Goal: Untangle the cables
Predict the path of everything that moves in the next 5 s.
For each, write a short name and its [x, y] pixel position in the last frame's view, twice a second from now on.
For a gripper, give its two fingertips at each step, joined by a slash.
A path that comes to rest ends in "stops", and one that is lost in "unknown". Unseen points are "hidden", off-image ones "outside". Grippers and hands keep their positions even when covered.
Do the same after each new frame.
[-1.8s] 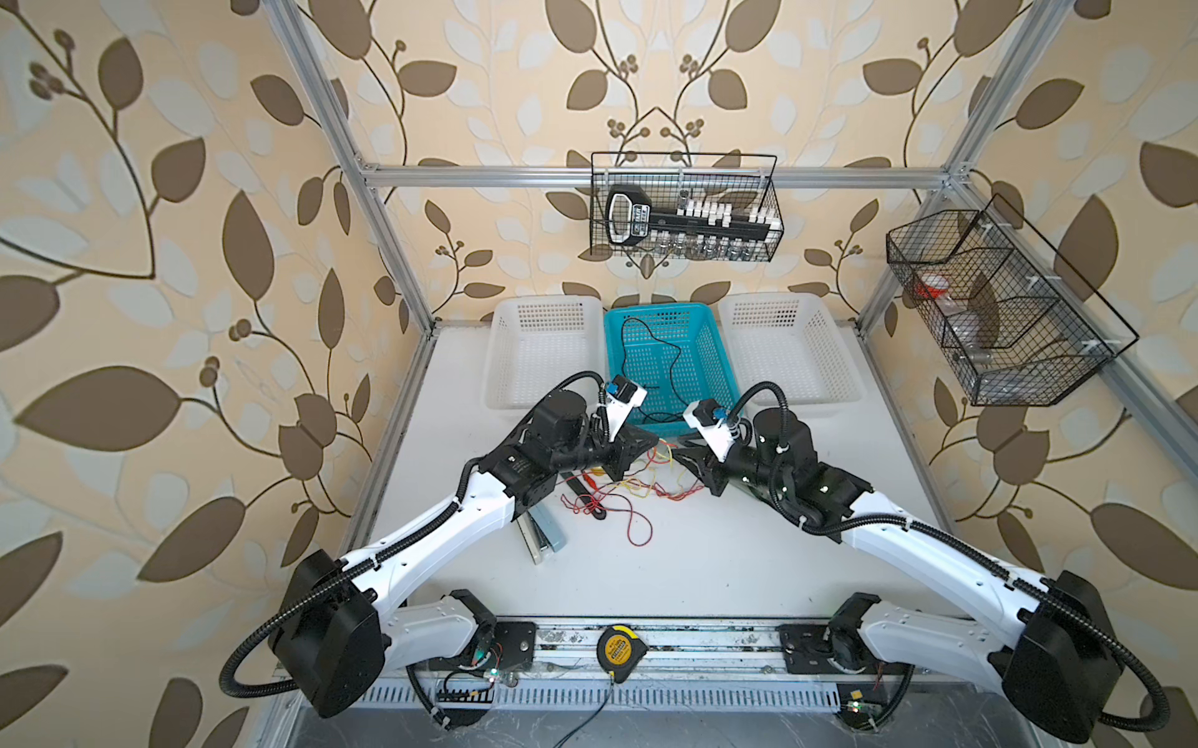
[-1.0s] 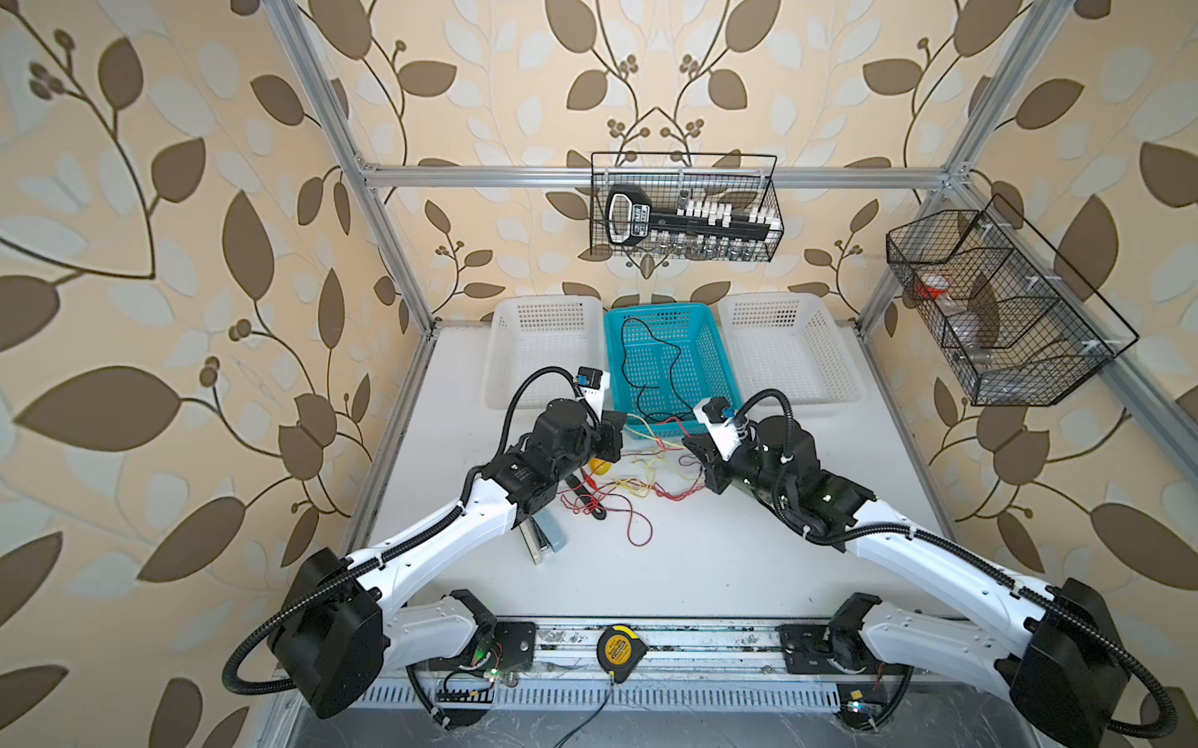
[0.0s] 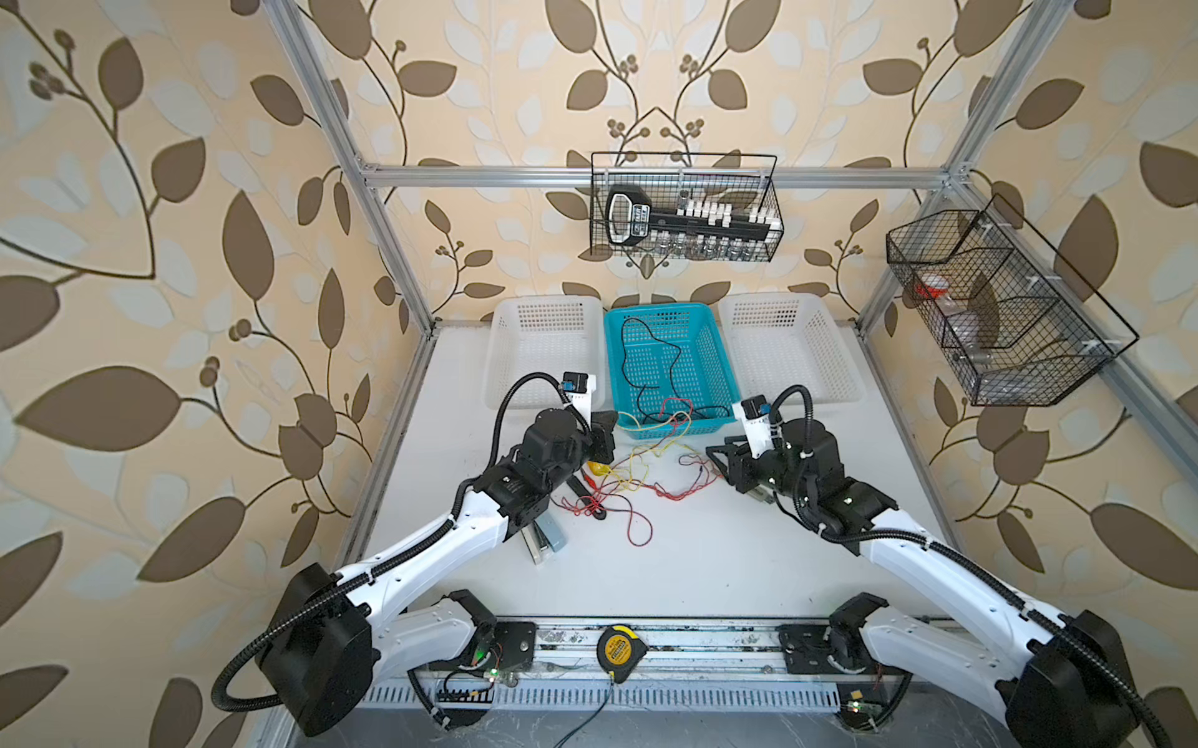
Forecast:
yellow cable: [646, 432] [646, 435] [648, 437] [648, 431] [648, 432] [648, 435] [648, 433] [648, 436] [655, 434] [663, 425] [687, 412]
left gripper: [614, 413]/[618, 417] [621, 415]/[624, 419] [625, 415]/[627, 421] [622, 415]/[624, 421] [619, 417]/[622, 421] [616, 419]/[620, 422] [616, 416]/[620, 420] [616, 420]/[620, 423] [621, 427]/[624, 430] [633, 429]/[635, 434] [636, 425]/[638, 431]
right gripper: [706, 453]/[709, 445] [691, 446]/[697, 439] [684, 434]/[691, 427] [686, 424]/[692, 419] [694, 424]/[700, 419] [702, 426]/[709, 420] [687, 435]/[693, 430] [676, 430]/[681, 424] [689, 418]/[694, 413] [704, 407]/[707, 404] [731, 400]/[735, 396]

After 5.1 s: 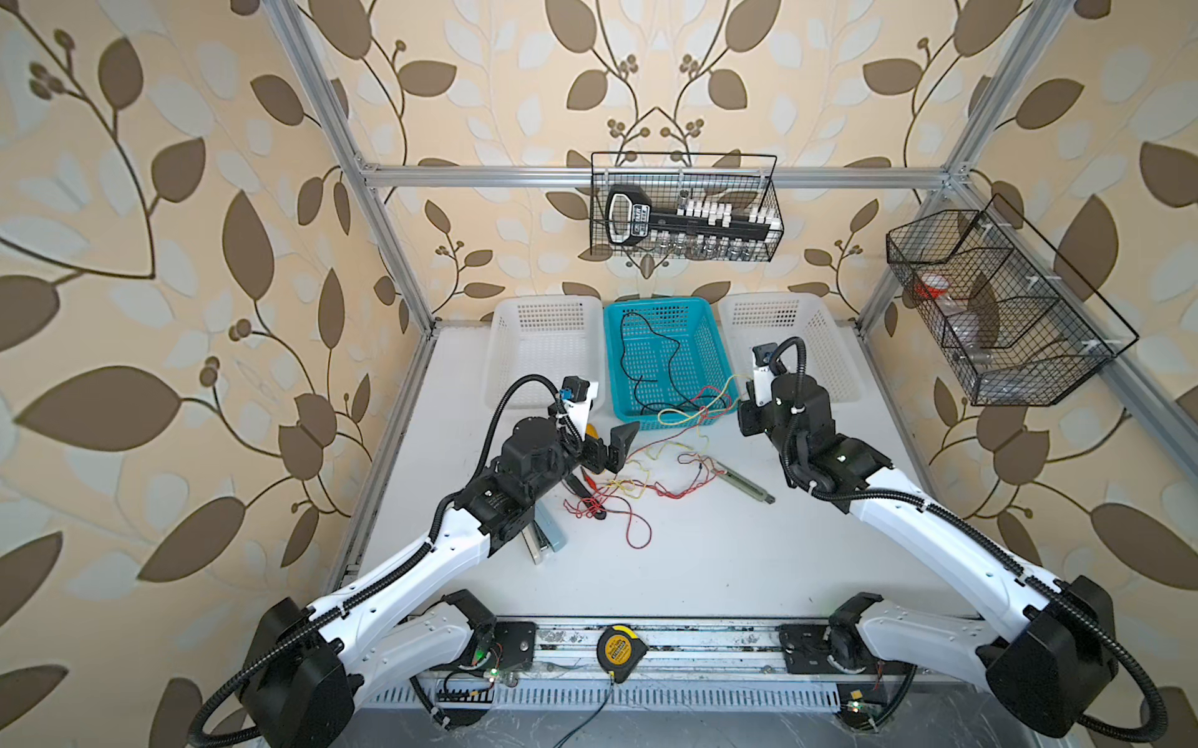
yellow cable: [693, 410] [702, 393] [705, 388] [714, 379] [747, 364] [776, 364] [798, 348] [785, 366] [777, 370] stops
thin red cable: [683, 415] [698, 408] [700, 401] [704, 396] [707, 390] [656, 390] [563, 379] [635, 379] [637, 346] [620, 315] [566, 317]
left gripper: [636, 424]/[638, 430] [650, 456]/[651, 462] [660, 451]/[662, 457] [666, 459]/[668, 465] [637, 445]/[641, 451] [581, 442]/[587, 445] [530, 449]/[535, 451] [556, 427]/[561, 430] [573, 387]/[578, 390] [579, 341]/[584, 344] [545, 345]/[552, 346]
right gripper: [737, 398]/[741, 395] [745, 359]/[749, 355] [745, 352]/[749, 348] [753, 344]/[757, 341] [790, 346]/[794, 342] [821, 343]/[825, 339] [848, 341]/[852, 337] [814, 352]/[818, 348] [799, 362]/[803, 356] [793, 371]/[801, 350] [772, 390]/[772, 360]

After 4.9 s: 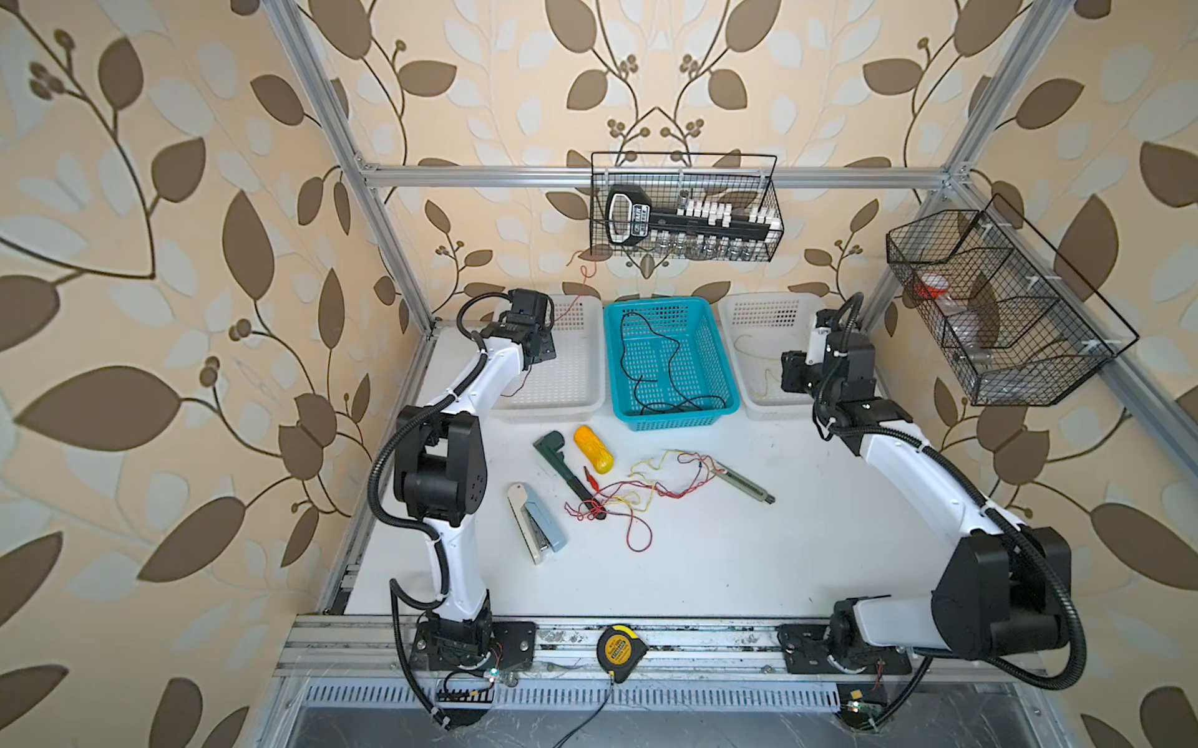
thin red cable: [567, 309] [563, 345] stops
yellow cable: [635, 484] [635, 484] [635, 484] [635, 484] [635, 484] [628, 466] [618, 436] [708, 344] [746, 349] [752, 353] [756, 365]
long red cable: [640, 496] [640, 496] [640, 496] [640, 496] [640, 496] [632, 517] [620, 554] stops
red cable with alligator clip: [623, 490] [623, 490] [623, 490] [623, 490] [623, 490] [618, 507] [608, 535] stops
left gripper: [543, 342]/[548, 344] [553, 351]/[563, 355] [564, 338]/[573, 362] [563, 362]/[573, 395] [560, 386]/[572, 420] [559, 389]/[572, 423] [558, 389]/[571, 423] [562, 393]/[575, 426] [573, 414]/[585, 449] [573, 436]/[584, 469] [577, 454]/[586, 490]
right gripper: [782, 381]/[784, 353] [729, 421]/[727, 389] [678, 447]/[692, 426] [653, 463]/[670, 448] [645, 465]/[656, 456] [648, 460]/[655, 454] [659, 453]/[665, 447] [736, 378]/[739, 372] [760, 358]/[764, 352] [762, 363]/[764, 340] [752, 374]/[749, 342]

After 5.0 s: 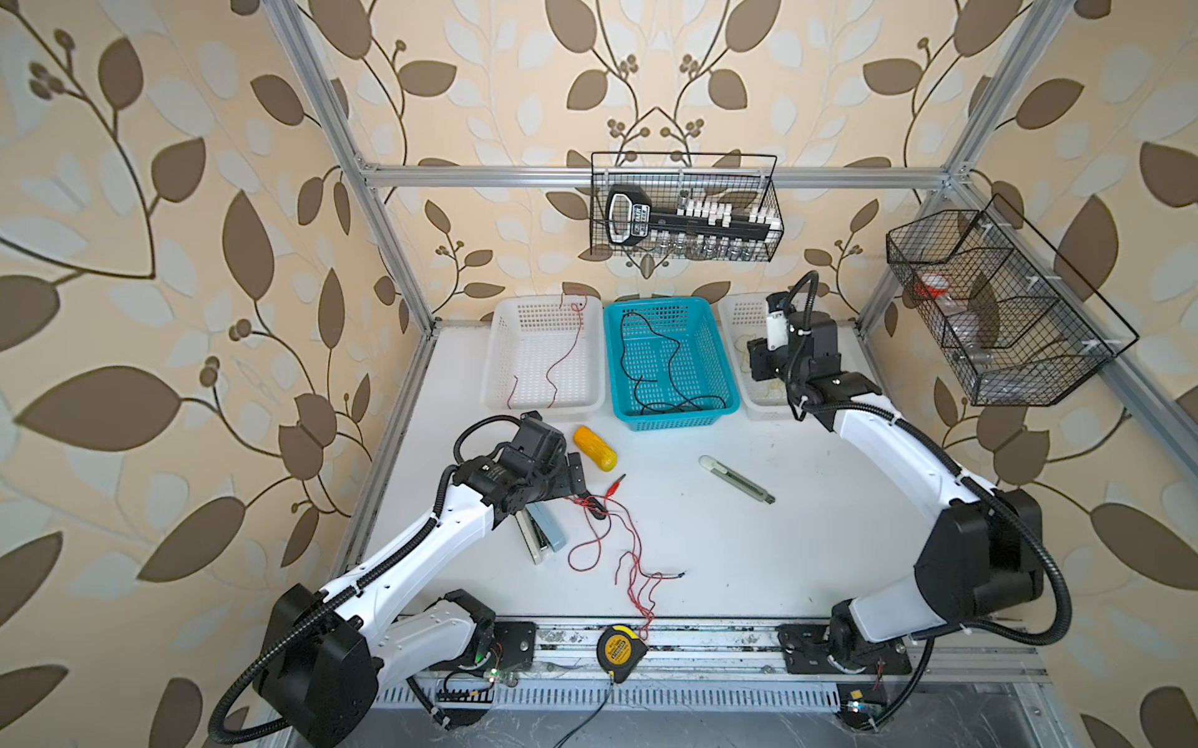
long red cable: [620, 554] [620, 554] [620, 554] [625, 556] [644, 485] [634, 438] [592, 387] [561, 355] [557, 363] stops
red cable with alligator clip: [610, 535] [610, 535] [610, 535] [613, 534] [609, 497] [604, 482] stops
right gripper: [752, 374]/[749, 342] [655, 464]/[676, 445] [633, 507]/[648, 489] [621, 528]/[628, 519] [647, 445]/[653, 439] [641, 398]/[647, 392] [611, 368]/[615, 363] [581, 346]/[584, 341] [583, 359]/[580, 341] [607, 367]/[597, 338] [627, 372]/[614, 341]

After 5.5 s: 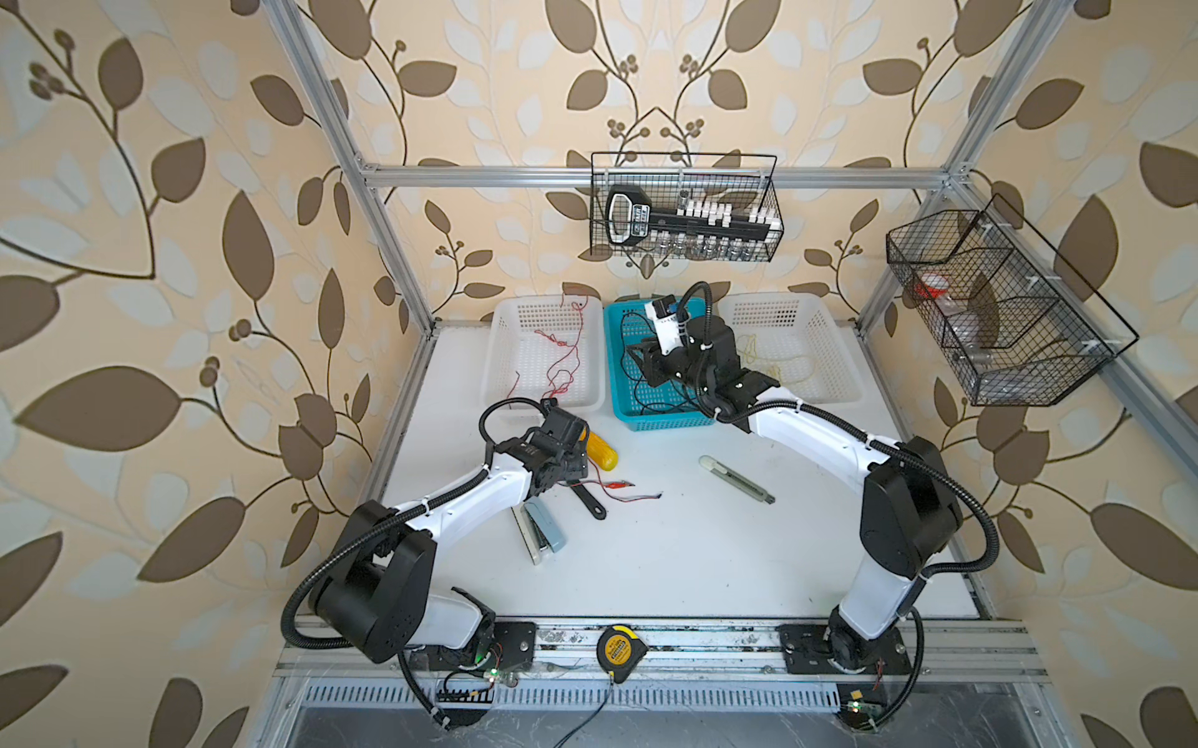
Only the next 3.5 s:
red cable with alligator clip: [599, 477] [597, 481] [584, 464] [564, 419] [544, 385] [541, 391] [537, 395] [532, 396]
left gripper: [573, 464]/[580, 481] [577, 469]/[582, 473] [560, 451]/[565, 454] [548, 394]/[554, 396] [547, 335]/[553, 337] [550, 355]/[560, 355] [530, 402]/[554, 406] [451, 449]/[522, 441]
right gripper: [642, 380]/[629, 348] [674, 398]/[657, 365] [715, 417]/[702, 381] [731, 436]/[716, 398] [745, 447]/[731, 408] [764, 458]/[756, 421] [771, 473]/[775, 441] [781, 473]/[788, 441]

